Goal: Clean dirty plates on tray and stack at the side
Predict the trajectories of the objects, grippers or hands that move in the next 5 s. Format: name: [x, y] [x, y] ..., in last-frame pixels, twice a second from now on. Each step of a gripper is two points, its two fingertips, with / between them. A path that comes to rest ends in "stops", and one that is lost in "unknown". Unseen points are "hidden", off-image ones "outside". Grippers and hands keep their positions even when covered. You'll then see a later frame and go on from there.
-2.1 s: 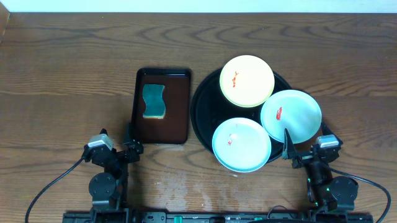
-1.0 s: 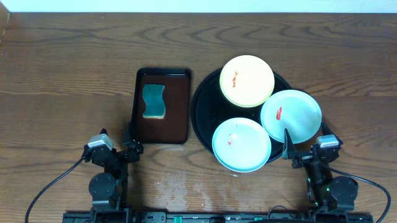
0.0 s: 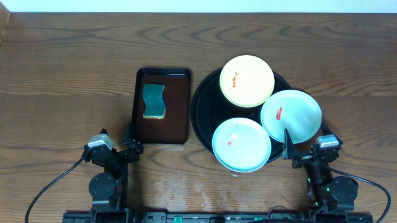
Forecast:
robot's left gripper: [104, 131]/[128, 125] [104, 131]/[128, 125] [115, 134]/[139, 130] [108, 127]/[142, 122] [124, 104]/[151, 98] [128, 105]/[152, 99] [127, 102]/[152, 96] [127, 102]/[152, 96] [127, 102]/[152, 96] [123, 100]/[148, 94] [127, 96]/[152, 90]
robot's right gripper: [286, 130]/[320, 124] [286, 130]/[320, 124] [283, 133]/[314, 127] [290, 116]/[323, 112] [281, 83]/[301, 84] [268, 91]/[283, 91] [271, 82]/[279, 81] [271, 87]/[276, 86] [273, 84]/[274, 84] stops

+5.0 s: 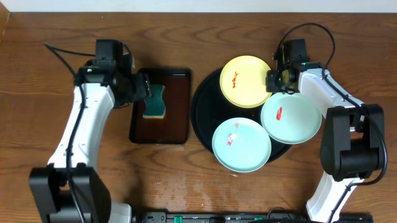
green and yellow sponge: [154, 101] [154, 101] [154, 101] [154, 101] [154, 101] [154, 101] [153, 100] [153, 102] [154, 102] [151, 89] [158, 83]
robot's left gripper: [128, 96]/[150, 90] [136, 91]/[155, 88] [137, 99]/[160, 96] [140, 102]/[162, 99] [143, 104]/[164, 101] [146, 106]/[162, 103] [147, 103]/[160, 102] [145, 105]/[162, 102] [152, 105]/[155, 105] [148, 91]/[150, 91] [154, 87]/[156, 86]

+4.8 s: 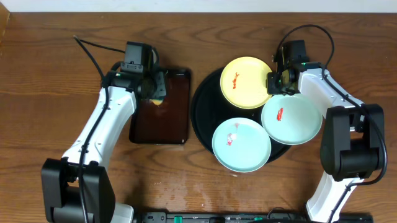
green and yellow sponge: [158, 85] [158, 79] [155, 81] [155, 81] [154, 81] [154, 81] [154, 80] [154, 77] [178, 69] [218, 67] [232, 71]
robot's left gripper: [154, 87]/[156, 87] [154, 79]/[156, 79] [150, 80]/[152, 79] [149, 80]/[151, 80] [149, 80]/[151, 80] [149, 81]/[151, 81] [149, 81]/[151, 81] [146, 74]/[149, 74] [161, 65]/[163, 65] [221, 60]/[223, 60] [234, 56]/[236, 57]

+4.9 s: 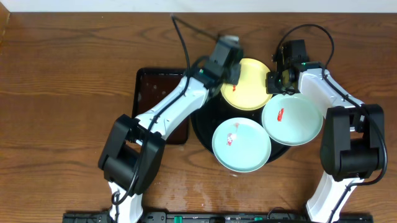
green and yellow sponge: [231, 71] [236, 71] [235, 74] [235, 76] [235, 77] [235, 78] [235, 81] [234, 83] [234, 87] [232, 81] [229, 72]
robot's left gripper: [229, 65]/[231, 65] [234, 63]/[236, 64] [233, 70]/[236, 71] [229, 71]/[239, 74] [233, 72]/[235, 73] [232, 75]/[233, 75] [230, 81]/[231, 82] [230, 85]/[232, 86] [232, 91]/[234, 91] [238, 96]/[240, 97] [247, 101]/[249, 102]

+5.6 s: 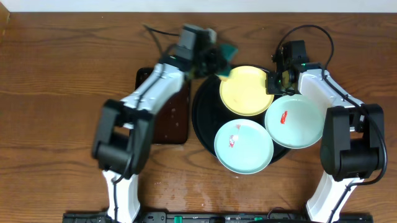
green and yellow sponge: [226, 62] [191, 80] [172, 87] [168, 88] [168, 88] [168, 88] [168, 87] [172, 83] [177, 76] [183, 70] [205, 72]
yellow plate: [247, 91] [247, 91] [246, 91] [245, 88] [249, 77] [248, 73] [240, 67] [236, 69] [234, 79] [233, 89] [233, 93]
robot's left gripper: [226, 64]/[227, 63] [185, 84]/[187, 84] [169, 88]/[170, 88] [166, 89]/[168, 89] [166, 89]/[168, 89] [166, 88]/[168, 88] [166, 87]/[168, 87] [166, 87]/[168, 87] [167, 85]/[168, 85] [171, 68]/[173, 68] [204, 73]/[206, 74]
robot's right gripper: [273, 86]/[273, 86] [273, 86]/[273, 86] [272, 85]/[272, 85] [269, 85]/[269, 85] [278, 66]/[278, 66] [276, 59]/[276, 59] [261, 55]/[261, 55] [252, 55]/[252, 55] [267, 66]/[267, 66] [262, 81]/[262, 81] [258, 85]/[258, 85]

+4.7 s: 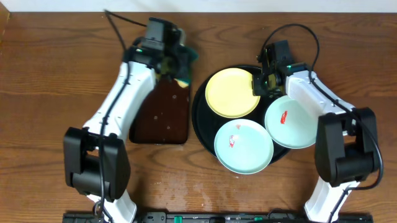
green and yellow sponge: [185, 67] [211, 75] [221, 81] [223, 83] [222, 83] [224, 84] [226, 88] [227, 92] [227, 91] [226, 90] [226, 95]
robot's left gripper: [185, 68]/[187, 68] [213, 78]/[215, 78] [221, 74]/[223, 75] [222, 84]/[224, 85] [217, 81]/[219, 82] [222, 87]/[224, 88] [232, 89]/[234, 89] [224, 94]/[226, 94] [223, 93]/[224, 93] [227, 92]/[228, 92] [226, 98]/[228, 97]

